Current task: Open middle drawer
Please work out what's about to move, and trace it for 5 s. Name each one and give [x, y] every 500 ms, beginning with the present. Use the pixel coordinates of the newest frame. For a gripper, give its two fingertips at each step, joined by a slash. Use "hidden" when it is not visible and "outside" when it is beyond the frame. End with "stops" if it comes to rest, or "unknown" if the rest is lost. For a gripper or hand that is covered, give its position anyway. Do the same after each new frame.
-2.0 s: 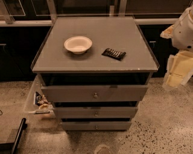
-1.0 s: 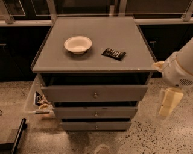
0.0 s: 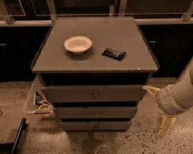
robot gripper: [143, 88]/[159, 137] [138, 91]/[152, 138] [131, 96]/[142, 136] [127, 101]/[135, 139] [125, 103]/[133, 139] [125, 105]/[131, 140] [125, 106]/[129, 140] [125, 106]/[128, 139] [123, 104]/[126, 136] [122, 102]/[124, 133] [121, 101]/[122, 130]

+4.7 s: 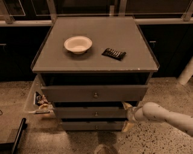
robot gripper: [122, 102]/[123, 132] [121, 101]/[121, 129] [119, 101]/[119, 127] [117, 101]/[118, 127] [116, 101]/[117, 128] [117, 101]/[118, 127] [117, 101]/[118, 127] [115, 104]/[115, 121] [113, 108]/[114, 118] [113, 108]/[114, 118] [114, 106]/[115, 121]

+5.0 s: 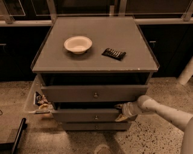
gray drawer with metal knob: [96, 112] [96, 113] [95, 115] [95, 115] [95, 115] [95, 116] [95, 117] [95, 117] [95, 117] [95, 118] [95, 122]
robot gripper: [114, 106]/[115, 121] [116, 106]/[118, 126] [116, 113]/[116, 123] [116, 113]/[116, 123] [116, 113]/[116, 123] [117, 114]/[117, 124] [117, 116]/[117, 126] [117, 115]/[117, 125] [117, 115]/[117, 125] [117, 117]/[118, 130] [120, 125]/[121, 138]

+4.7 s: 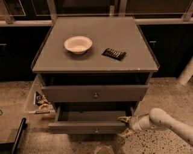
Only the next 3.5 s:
gray drawer with metal knob: [95, 119] [95, 123] [95, 124] stops
robot gripper: [118, 119]/[119, 135] [122, 128]/[123, 140] [124, 131]/[124, 142] [124, 131]/[125, 142] [124, 132]/[125, 142] [124, 125]/[130, 151] [125, 120]/[134, 153] [126, 115]/[138, 153]

